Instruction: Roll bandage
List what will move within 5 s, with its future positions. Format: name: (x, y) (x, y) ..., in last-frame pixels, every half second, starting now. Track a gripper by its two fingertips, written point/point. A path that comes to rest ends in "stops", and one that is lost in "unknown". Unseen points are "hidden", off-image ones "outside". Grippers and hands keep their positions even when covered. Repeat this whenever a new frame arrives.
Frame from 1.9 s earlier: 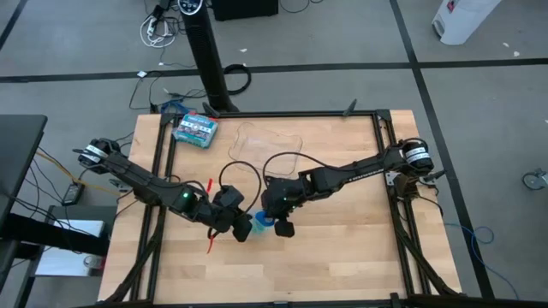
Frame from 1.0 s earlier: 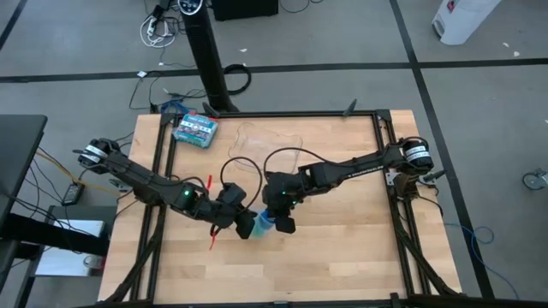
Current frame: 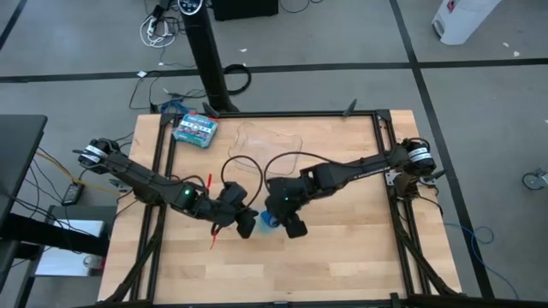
blue bandage roll: (269, 218) (269, 213) (270, 210) (268, 211) (266, 216) (276, 214) (285, 199) (294, 199) (275, 197) (278, 197) (280, 196)
teal bandage roll: (266, 225) (266, 224) (265, 224) (262, 225) (259, 223) (269, 220) (280, 205) (289, 204) (269, 204) stops
clear plastic bag: (266, 220) (266, 218) (266, 216) (264, 216) (264, 216) (271, 216) (281, 200) (291, 200) (273, 197) stops
robot's left gripper: (258, 212)/(258, 212) (260, 212)/(260, 212) (260, 213)/(260, 213) (260, 213)/(260, 213) (260, 213)/(260, 213) (264, 212)/(264, 213) (272, 192)/(272, 192) stops
robot's right gripper: (274, 222)/(270, 211) (269, 215)/(265, 205) (286, 213)/(284, 204) (284, 216)/(281, 208) (283, 221)/(282, 217) (288, 215)/(288, 214) (292, 198)/(292, 198) (299, 200)/(299, 200) (312, 194)/(312, 188) (314, 206)/(315, 200) (301, 202)/(301, 195)

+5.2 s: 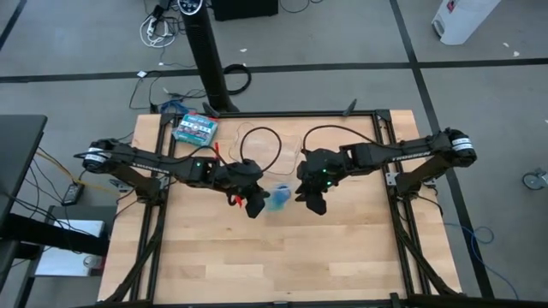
blue bandage roll: (281, 195) (281, 202) (282, 207) (282, 208) (281, 208) (280, 207) (274, 205) (271, 204) (272, 204) stops
teal bandage roll: (273, 204) (273, 206) (273, 207) (272, 205) (272, 203) (272, 201) (273, 201) (279, 198) (283, 198) stops
clear plastic bag: (277, 197) (279, 203) (280, 207) (279, 208) (279, 207) (278, 206) (273, 208) (270, 204) (272, 206) (274, 206) (277, 204)
robot's left gripper: (269, 195)/(269, 195) (270, 205)/(270, 205) (266, 205)/(268, 208) (265, 203)/(268, 207) (264, 200)/(267, 204) (266, 189)/(270, 193) (264, 182)/(271, 188) (272, 190)/(278, 196) stops
robot's right gripper: (297, 201)/(297, 195) (298, 202)/(298, 196) (296, 203)/(296, 196) (288, 206)/(288, 200) (293, 201)/(294, 195) (288, 205)/(289, 199) (282, 213)/(282, 207) (286, 208)/(286, 203) (283, 198)/(281, 191) stops

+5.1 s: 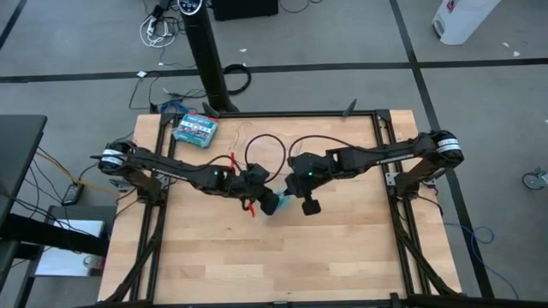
blue bandage roll: (277, 203) (288, 203) (295, 202) (299, 198) (303, 195) (303, 191) (303, 186) (299, 188) (288, 205) stops
teal bandage roll: (287, 198) (302, 202) (310, 202) (314, 199) (318, 196) (317, 193) (316, 190) (303, 196) (288, 212) stops
clear plastic bag: (277, 204) (288, 204) (297, 201) (303, 197) (310, 192) (310, 189) (308, 185) (303, 187) (293, 202) (290, 207) (288, 206)
robot's left gripper: (273, 191)/(279, 196) (264, 186)/(269, 192) (257, 200)/(262, 207) (269, 200)/(273, 208) (278, 195)/(283, 202) (286, 192)/(290, 200) (291, 188)/(292, 189) (293, 186)/(294, 186) (282, 207)/(282, 207) stops
robot's right gripper: (284, 195)/(284, 195) (298, 194)/(298, 194) (304, 189)/(304, 189) (311, 181)/(311, 181) (313, 178)/(313, 178) (315, 178)/(315, 178) (318, 175)/(318, 175) (322, 178)/(322, 178) (332, 189)/(333, 186) (293, 200)/(293, 195) (286, 202)/(284, 196)

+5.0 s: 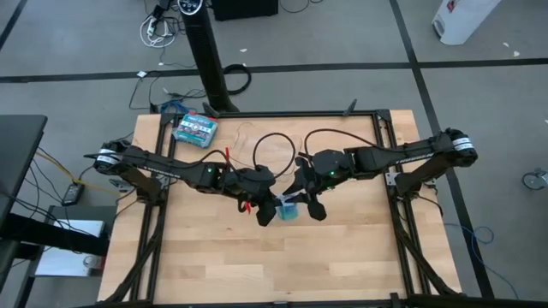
robot's right gripper: (286, 202)/(284, 196) (278, 205)/(276, 197) (280, 207)/(279, 201) (280, 202)/(280, 202) (287, 201)/(287, 201) (298, 208)/(298, 208) (316, 214)/(316, 214) (321, 216)/(321, 216) (316, 209)/(316, 203) (311, 207)/(311, 201) (316, 198)/(315, 193)

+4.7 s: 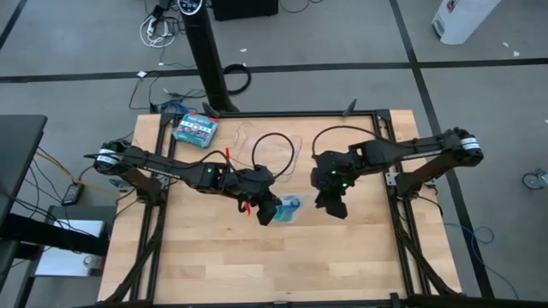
blue bandage roll: (289, 204) (289, 204) (289, 204) (290, 204) (292, 202) (294, 201) (298, 160) (291, 150) (279, 151) (264, 157) hidden
teal bandage roll: (283, 214) (283, 214) (283, 214) (284, 214) (286, 213) (285, 210) (289, 170) (287, 162) (282, 163) (274, 166) (274, 166)
clear plastic bag: (289, 208) (289, 208) (289, 208) (291, 208) (292, 206) (293, 202) (296, 162) (289, 152) (279, 152) (269, 159) (268, 159)
robot's left gripper: (282, 202)/(282, 202) (282, 202)/(282, 202) (283, 202)/(283, 202) (283, 202)/(283, 202) (283, 202)/(283, 202) (284, 200)/(284, 200) (294, 158)/(294, 158) (282, 149)/(282, 149) (259, 151)/(259, 151) (255, 150)/(261, 159) (272, 144)/(276, 157)
robot's right gripper: (316, 207)/(316, 204) (313, 200)/(312, 194) (312, 201)/(312, 201) (319, 202)/(319, 202) (315, 202)/(315, 200) (317, 182)/(318, 175) (328, 154)/(330, 149) stops

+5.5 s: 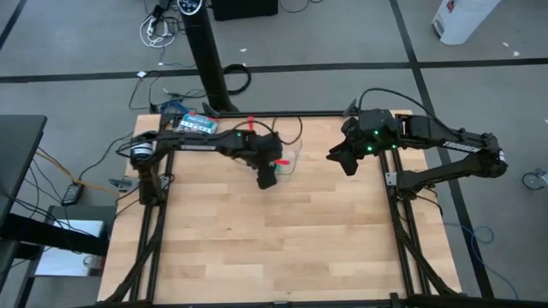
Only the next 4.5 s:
robot's left gripper: (269, 163)/(272, 171) (271, 159)/(273, 167) (274, 154)/(276, 161) (270, 159)/(271, 166) (274, 148)/(276, 155) (268, 162)/(270, 169) (260, 155)/(261, 162) (258, 163)/(261, 170) (258, 165)/(261, 171) (261, 153)/(264, 160)

